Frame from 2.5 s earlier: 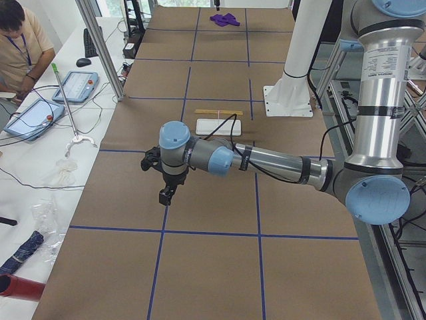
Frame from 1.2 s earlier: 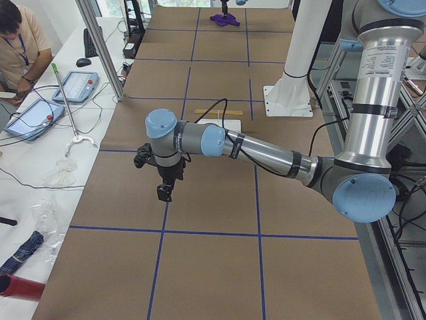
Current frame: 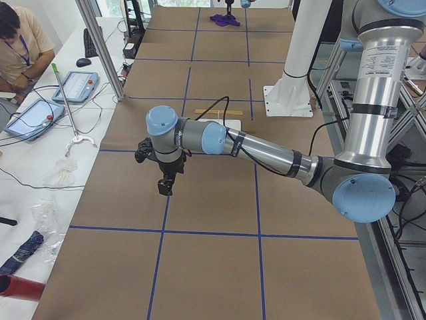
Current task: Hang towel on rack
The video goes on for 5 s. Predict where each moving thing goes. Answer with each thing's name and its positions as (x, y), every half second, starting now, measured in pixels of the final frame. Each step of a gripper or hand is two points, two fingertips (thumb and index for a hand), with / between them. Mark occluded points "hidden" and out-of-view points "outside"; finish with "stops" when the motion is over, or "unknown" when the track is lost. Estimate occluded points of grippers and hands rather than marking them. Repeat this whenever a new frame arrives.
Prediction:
purple towel: (225, 20) (225, 20) (222, 19) (214, 19) (208, 39) (207, 57) (217, 67) (222, 75) (223, 81) (224, 87) (225, 87)
left gripper: (161, 193)/(168, 195) (161, 192)/(168, 193) (159, 190)/(166, 192) (155, 186)/(162, 188) (161, 159)/(167, 160) (169, 131)/(175, 131) (181, 102)/(187, 102) (193, 86)/(198, 86) (204, 78)/(209, 78) (215, 70)/(220, 70) (219, 69)/(224, 69)
right gripper: (228, 17)/(230, 17) (227, 15)/(229, 15) (223, 11)/(225, 11) (214, 2)/(216, 2) (211, 16)/(213, 16) (212, 31)/(214, 31) (218, 45)/(220, 45) (223, 52)/(225, 52) (225, 56)/(227, 56) (228, 60)/(230, 60) (229, 61)/(231, 61)
human hand on the left: (17, 89)/(21, 93) (14, 90)/(17, 93) (13, 90)/(16, 94) (18, 92)/(22, 95) (19, 89)/(23, 92) (19, 87)/(23, 90) (19, 89)/(22, 92) (19, 87)/(22, 91) (19, 82)/(21, 86) (21, 76)/(22, 81) (32, 67)/(34, 70)
human hand on the right: (16, 85)/(13, 91) (15, 83)/(13, 89) (14, 82)/(13, 88) (15, 83)/(14, 89) (15, 82)/(14, 88) (18, 81)/(17, 87) (27, 81)/(23, 87) (31, 79)/(27, 84) (33, 75)/(29, 81) (35, 70)/(31, 76) (40, 62)/(39, 68)

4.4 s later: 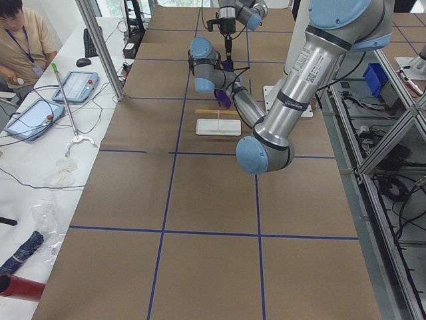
purple towel: (224, 87) (225, 87) (225, 88) (226, 88) (226, 89) (226, 89) (224, 93) (222, 102) (219, 110) (219, 114) (218, 118)
left gripper: (214, 71)/(220, 71) (218, 69)/(224, 69) (222, 67)/(228, 67) (225, 67)/(230, 67) (225, 67)/(230, 67) (226, 67)/(230, 67) (223, 76)/(227, 76) (216, 95)/(220, 95) (209, 114)/(213, 114) (208, 122)/(213, 122) (208, 129)/(213, 130)
right gripper: (228, 60)/(230, 60) (228, 61)/(230, 61) (229, 62)/(231, 62) (230, 62)/(232, 62) (230, 62)/(232, 62) (230, 62)/(233, 62) (229, 58)/(233, 58) (229, 50)/(232, 50) (228, 42)/(231, 42) (226, 42)/(229, 42) (224, 43)/(227, 43)
human hand on the left: (19, 77)/(21, 82) (31, 68)/(33, 71) (42, 59)/(45, 61) (48, 54)/(52, 55) (49, 53)/(53, 54) (50, 52)/(54, 54) (50, 51)/(55, 53) (50, 51)/(55, 53) (51, 51)/(55, 52) (53, 50)/(58, 51) (55, 49)/(60, 51)
human hand on the right: (34, 71)/(31, 77) (39, 63)/(38, 69) (44, 55)/(46, 61) (47, 50)/(50, 56) (47, 49)/(50, 55) (48, 47)/(51, 53) (48, 47)/(52, 52) (48, 46)/(52, 52) (49, 46)/(53, 51) (51, 45)/(57, 50) (54, 45)/(61, 50)

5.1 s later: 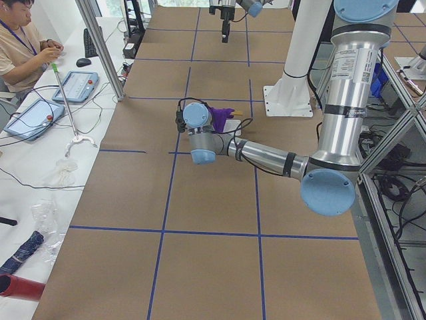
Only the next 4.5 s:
left gripper: (208, 131)/(213, 132) (183, 169)/(189, 171) (161, 205)/(166, 208) (165, 211)/(171, 213) (170, 217)/(177, 218) (175, 223)/(182, 223) (176, 220)/(183, 221) (179, 222)/(186, 223) (177, 221)/(184, 222) (175, 220)/(182, 221)
right gripper: (223, 43)/(227, 43) (219, 28)/(222, 28) (214, 15)/(217, 15) (217, 13)/(219, 13) (219, 11)/(221, 11) stops
human hand on the left: (56, 49)/(61, 51) (63, 51)/(69, 50) (70, 54)/(76, 50) (72, 55)/(78, 51) (73, 56)/(79, 52) (75, 57)/(81, 53) (75, 56)/(81, 53) (75, 55)/(81, 53) (72, 53)/(77, 51) (70, 52)/(75, 49)
human hand on the right: (55, 45)/(62, 49) (53, 46)/(60, 50) (52, 48)/(58, 51) (50, 50)/(55, 54) (47, 52)/(52, 56) (45, 53)/(49, 59) (60, 46)/(66, 49) (65, 44)/(74, 47) (50, 54)/(55, 58) (37, 61)/(39, 67)

